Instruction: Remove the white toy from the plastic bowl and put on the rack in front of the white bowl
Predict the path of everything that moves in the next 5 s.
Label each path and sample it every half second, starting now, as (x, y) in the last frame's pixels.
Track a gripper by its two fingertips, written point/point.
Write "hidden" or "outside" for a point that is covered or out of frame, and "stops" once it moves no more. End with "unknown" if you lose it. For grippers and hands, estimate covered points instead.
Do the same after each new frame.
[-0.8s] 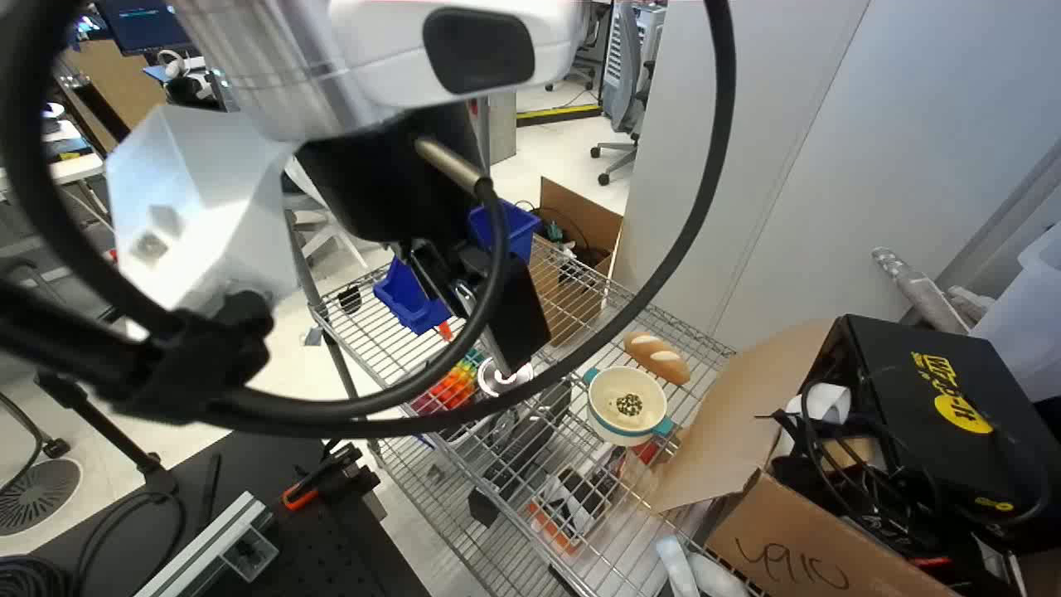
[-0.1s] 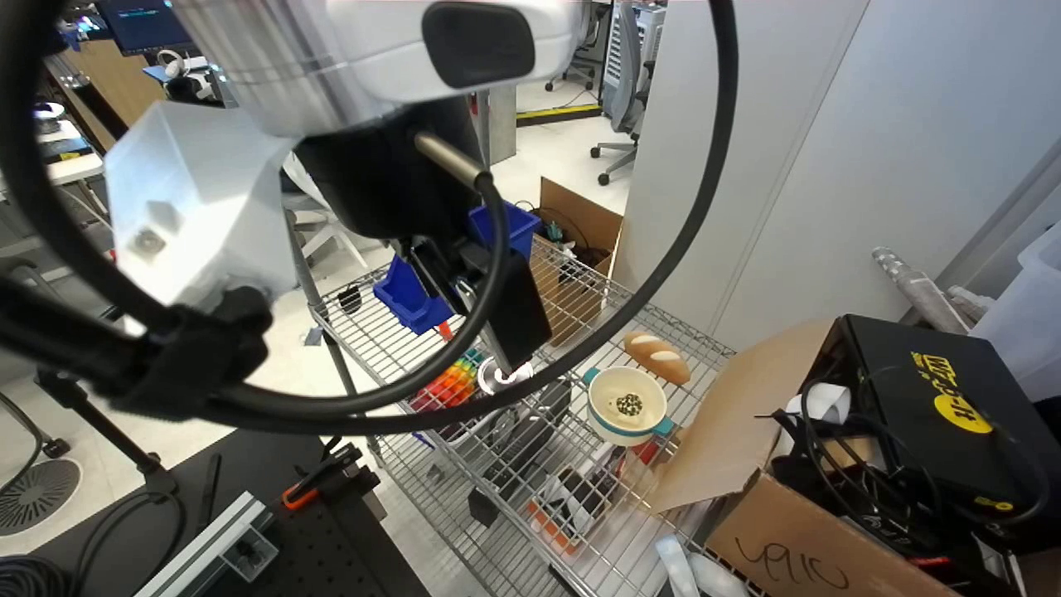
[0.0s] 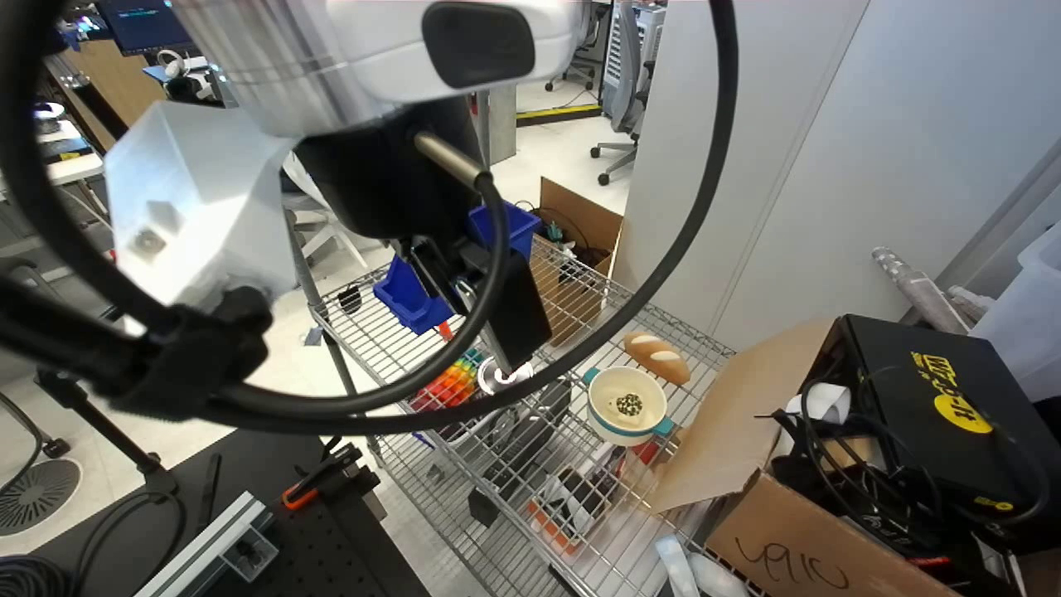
gripper: (513, 361)/(443, 293) (530, 359)/(466, 297) (606, 352)/(554, 303) (653, 357)/(611, 316) (653, 375)/(619, 337) (654, 393)/(624, 355) (649, 413)/(621, 375) (646, 417)/(618, 379) (632, 416)/(617, 396) (630, 414)/(624, 407) (643, 388)/(642, 387)

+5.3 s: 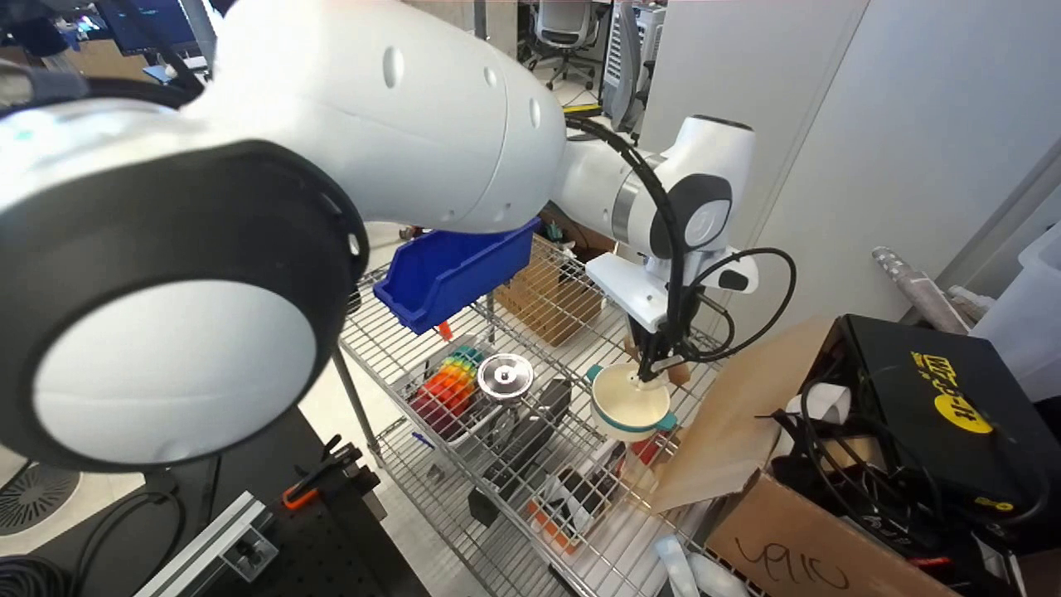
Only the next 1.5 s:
white spotted plush toy: (640, 376) (608, 424) (564, 486) hidden
gripper: (645, 378)/(643, 376) (609, 425)/(607, 423) (566, 480)/(565, 478) (564, 507)/(546, 481)

